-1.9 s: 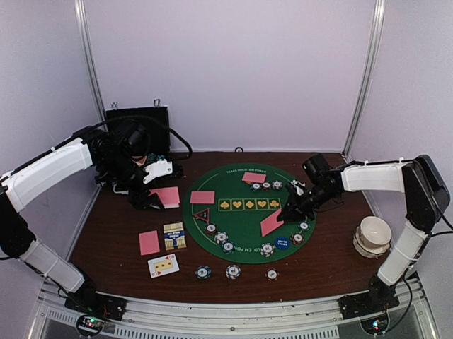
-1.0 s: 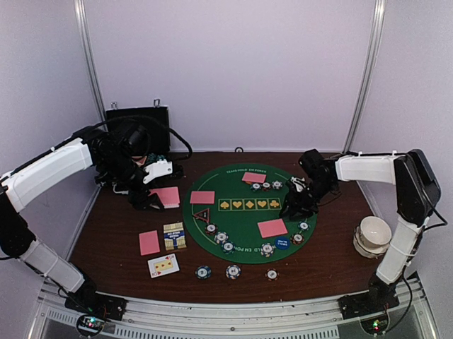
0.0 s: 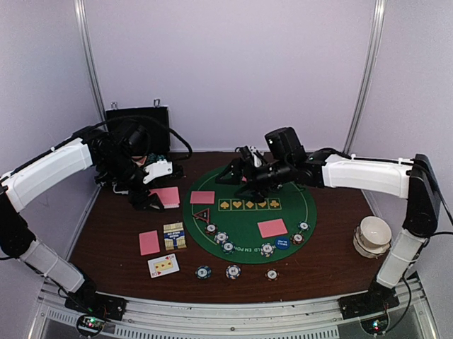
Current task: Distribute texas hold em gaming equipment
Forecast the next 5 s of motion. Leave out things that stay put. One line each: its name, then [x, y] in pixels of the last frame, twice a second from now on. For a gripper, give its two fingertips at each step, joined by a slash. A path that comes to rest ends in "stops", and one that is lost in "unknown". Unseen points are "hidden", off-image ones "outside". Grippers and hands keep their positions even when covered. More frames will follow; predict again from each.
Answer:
red-backed playing card: [165, 196] [164, 194] [164, 193] [165, 193] [171, 194] [174, 194] [174, 192] [179, 189] [197, 179] [202, 181] [199, 192]
robot's right gripper: [216, 181]/[234, 196] [177, 186]/[191, 203] [161, 190]/[174, 207] [160, 193]/[171, 208] [171, 193]/[179, 205] [175, 189]/[182, 200] [181, 195]/[183, 197] [187, 193]/[187, 193] [211, 177]/[211, 177] [208, 179]/[208, 179] [204, 192]/[204, 192]

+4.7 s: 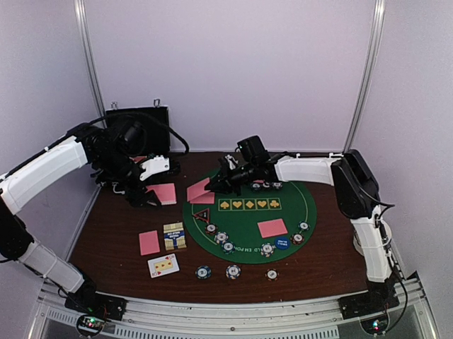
red-backed playing card: [200, 189] [200, 194] [202, 198] stops
robot's right gripper: [206, 189]/[206, 189] [206, 196]/[206, 196] [211, 200]/[211, 200] [206, 196]/[215, 202] [209, 187]/[230, 196] [202, 200]/[227, 211] [176, 177]/[197, 192] [162, 187]/[177, 199] [156, 187]/[168, 199] [158, 190]/[168, 201] [165, 189]/[174, 199]

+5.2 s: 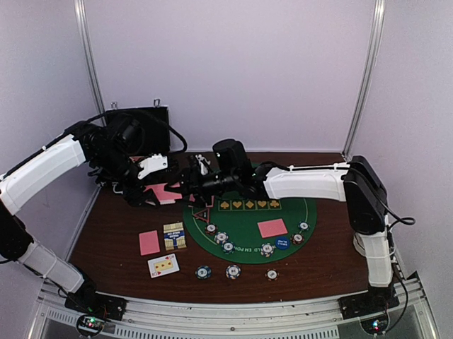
red-backed playing card: [166, 191] [166, 191] [167, 190] [168, 188] [169, 188] [169, 189] [169, 188] [168, 187] [167, 185] [202, 172] [239, 163]
robot's right gripper: [166, 189]/[176, 199] [162, 192]/[172, 202] [167, 194]/[173, 201] [172, 192]/[174, 194] [174, 190]/[176, 194] [176, 188]/[180, 194] [180, 189]/[182, 190] [178, 185]/[180, 187] [179, 186]/[179, 186] [209, 177]/[209, 177] [251, 159]/[251, 159]

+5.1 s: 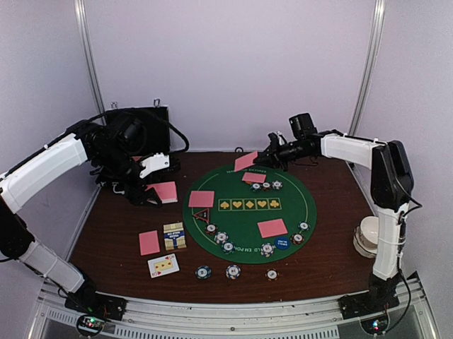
red-backed playing card: [246, 161] [251, 170] [253, 174] [253, 176] [253, 177] [253, 177] hidden hidden hidden hidden hidden
red-backed playing card: [161, 191] [161, 191] [161, 190] [160, 191] [159, 191] [159, 191] [160, 191] [161, 193] [163, 192] [165, 191] [172, 190]
robot's right gripper: [254, 162]/[254, 162] [259, 172]/[259, 172] [260, 175]/[260, 175] [260, 171]/[268, 179] [247, 158]/[266, 170] [224, 172]/[241, 189] [181, 192]/[198, 207] [170, 186]/[185, 202] [158, 188]/[172, 203] [162, 191]/[173, 204] [169, 189]/[180, 203]

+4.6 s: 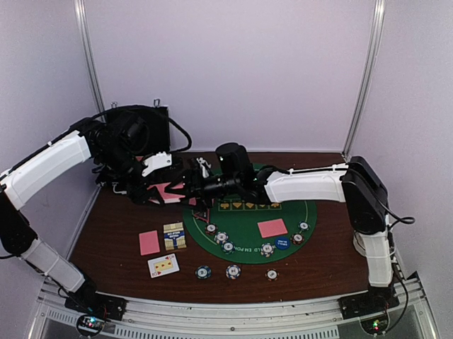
red-backed playing card: [170, 191] [173, 190] [177, 190] [182, 189] [206, 184] [250, 208] [270, 226] [271, 228] stops
robot's right gripper: [167, 190]/[177, 203] [169, 189]/[179, 202] [176, 189]/[185, 198] [183, 188]/[185, 190] [205, 182]/[205, 182] [261, 214]/[261, 214] [273, 225]/[273, 225] [276, 226]/[284, 230] [268, 203]/[290, 211] [219, 182]/[238, 195] [185, 186]/[201, 203]

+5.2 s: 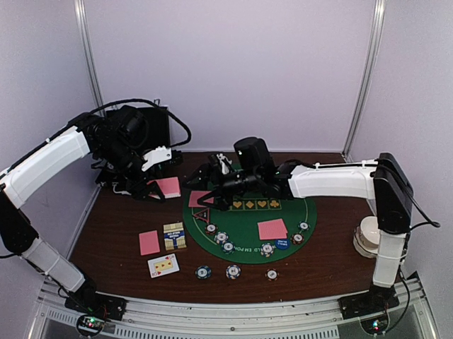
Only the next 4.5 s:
red-backed playing card: [164, 186] [164, 186] [165, 186] [165, 186] [169, 186] [174, 186] [179, 185] [189, 181] [213, 179] [238, 189]
red-backed playing card: hidden hidden hidden hidden hidden hidden [177, 186] [186, 185] [177, 228] [176, 230]
robot's right gripper: [182, 186]/[198, 202] [179, 182]/[193, 199] [161, 187]/[175, 203] [159, 187]/[171, 203] [168, 186]/[178, 200] [176, 185]/[183, 193] [184, 186]/[186, 188] [195, 182]/[195, 182] [217, 178]/[217, 178] [240, 187]/[240, 187]

